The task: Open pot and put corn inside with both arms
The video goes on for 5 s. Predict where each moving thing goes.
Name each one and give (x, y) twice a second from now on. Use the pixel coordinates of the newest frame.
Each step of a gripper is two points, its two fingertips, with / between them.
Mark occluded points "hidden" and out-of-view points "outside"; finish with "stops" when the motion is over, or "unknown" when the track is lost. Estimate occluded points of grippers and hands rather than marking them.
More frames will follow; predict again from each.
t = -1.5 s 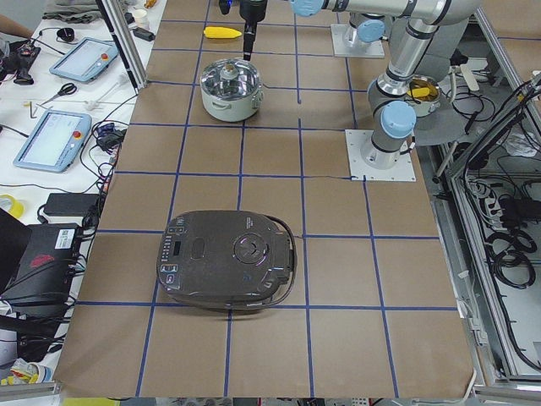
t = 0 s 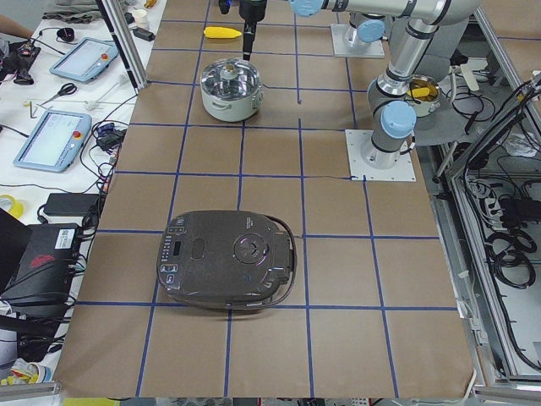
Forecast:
glass pot lid: (230, 77) (230, 77) (230, 77) (230, 77) (230, 77) (230, 77) (230, 77) (230, 75) (231, 72) (228, 93) (225, 121)
left gripper: (247, 61)/(248, 56) (247, 61)/(247, 56) (246, 61)/(246, 56) (241, 62)/(242, 56) (231, 63)/(232, 57) (226, 68)/(227, 61) (224, 75)/(225, 67) (225, 74)/(226, 67) (226, 71)/(227, 65) (223, 92)/(224, 87) (219, 121)/(220, 116)

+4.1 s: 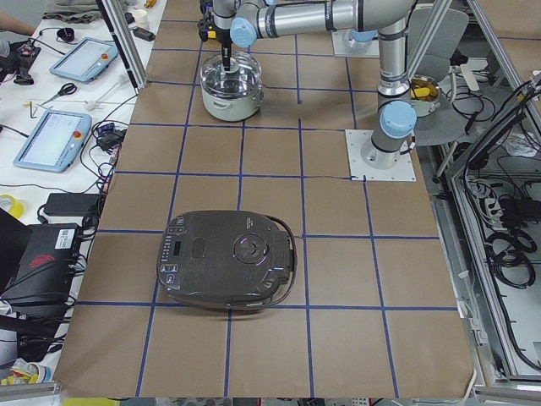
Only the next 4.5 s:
glass pot lid: (231, 71) (227, 100) (224, 128) (221, 155) (225, 163) (228, 170) (229, 172) (232, 174) stops
yellow corn cob: (222, 33) (221, 36) (221, 40) (220, 44) (225, 66) (229, 87) stops
left gripper: (227, 70)/(227, 65) (222, 99)/(223, 94) (218, 128)/(219, 123) (214, 156)/(216, 150) (217, 163)/(219, 157) (221, 170)/(222, 164) (222, 172)/(223, 166) (226, 174)/(227, 167) (226, 163)/(225, 157) (224, 146)/(221, 140)
right gripper: (221, 36)/(221, 31) (220, 41)/(221, 35) (219, 45)/(220, 39) (219, 50)/(220, 43) (224, 69)/(225, 63) (229, 88)/(229, 82) (223, 66)/(223, 59) (223, 35)/(223, 28) outside outside

